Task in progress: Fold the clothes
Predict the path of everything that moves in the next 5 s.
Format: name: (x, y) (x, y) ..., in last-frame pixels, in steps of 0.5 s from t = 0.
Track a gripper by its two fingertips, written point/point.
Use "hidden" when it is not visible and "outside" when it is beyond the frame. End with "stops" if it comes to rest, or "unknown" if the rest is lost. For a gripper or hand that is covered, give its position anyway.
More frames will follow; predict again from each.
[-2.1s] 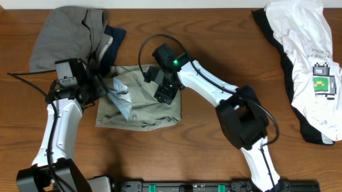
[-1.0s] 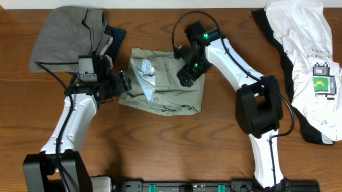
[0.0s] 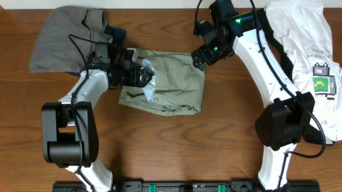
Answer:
khaki shorts: (164, 82) (164, 82) (161, 82) (158, 78) (156, 75) (150, 70) (141, 59) (130, 39) (118, 21) (97, 15) (83, 14)
robot's left gripper: (134, 75)/(152, 77) (132, 75)/(151, 81) (128, 78)/(147, 84) (122, 74)/(138, 80) (135, 73)/(136, 74) (133, 78)/(133, 78) (124, 48)/(125, 48) (120, 12)/(121, 12) outside outside outside
robot's right gripper: (195, 65)/(215, 52) (197, 65)/(217, 53) (197, 65)/(217, 53) (197, 65)/(217, 52) (197, 65)/(217, 52) (197, 65)/(217, 52) (205, 61)/(227, 51) stops

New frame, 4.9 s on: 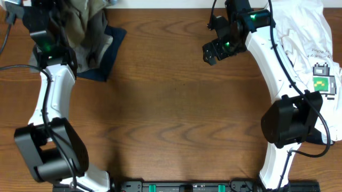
khaki shorts: (83, 13) (83, 16) (80, 21) (72, 21) (59, 14) (53, 20) (64, 36) (81, 41) (84, 41) stops
robot's left gripper: outside outside (63, 7)/(63, 6) outside outside outside (49, 24)/(49, 24) (86, 36)/(93, 35) (95, 49)/(115, 48) (70, 44)/(94, 41) (60, 49)/(83, 42)
robot's right gripper: (205, 59)/(227, 50) (204, 59)/(226, 50) (196, 53)/(216, 43) (187, 53)/(207, 43) (188, 56)/(207, 46) (187, 55)/(207, 45) (187, 55)/(207, 45) (186, 58)/(205, 47) stops

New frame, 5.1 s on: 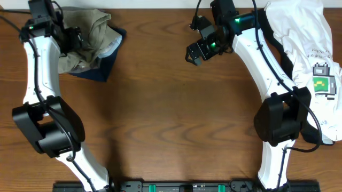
khaki shorts: (85, 41) (81, 40) (85, 41) (84, 42) (84, 42) (82, 41) (80, 41) (79, 42) stops
robot's left gripper: (56, 49)/(79, 41) (46, 49)/(69, 39) (85, 55)/(103, 50) (91, 63)/(108, 58) (49, 42)/(67, 35) (53, 46)/(70, 42) (43, 50)/(66, 44) (49, 42)/(72, 33) (70, 73)/(90, 61) (62, 62)/(83, 49) (52, 51)/(77, 37)
robot's right gripper: (186, 58)/(205, 47) (186, 58)/(205, 47) (185, 59)/(204, 48) (184, 60)/(203, 50) (184, 60)/(203, 50) (184, 60)/(203, 49) (183, 58)/(202, 47) (183, 58)/(202, 47) (183, 57)/(202, 46) (180, 47)/(199, 35) (181, 29)/(202, 13)

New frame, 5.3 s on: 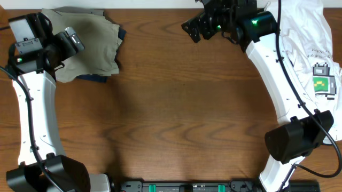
robot's left gripper: (52, 51)/(77, 38) (52, 51)/(77, 38) (52, 51)/(77, 38) (52, 51)/(77, 38) (52, 51)/(77, 38) (52, 52)/(77, 38) (52, 51)/(77, 38) (52, 52)/(77, 38) (46, 46)/(77, 34) (60, 80)/(93, 73) (80, 100)/(109, 96)
robot's right gripper: (183, 27)/(204, 9) (184, 27)/(205, 10) (202, 7)/outside (243, 64)/(276, 54) (246, 101)/(276, 95) (245, 110)/(274, 105) stops

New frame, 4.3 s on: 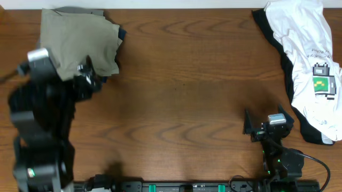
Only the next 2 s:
robot's left gripper: (54, 66)/(88, 57) (75, 93)/(105, 88) (85, 105)/(113, 102) (89, 109)/(116, 105) (88, 110)/(115, 106)

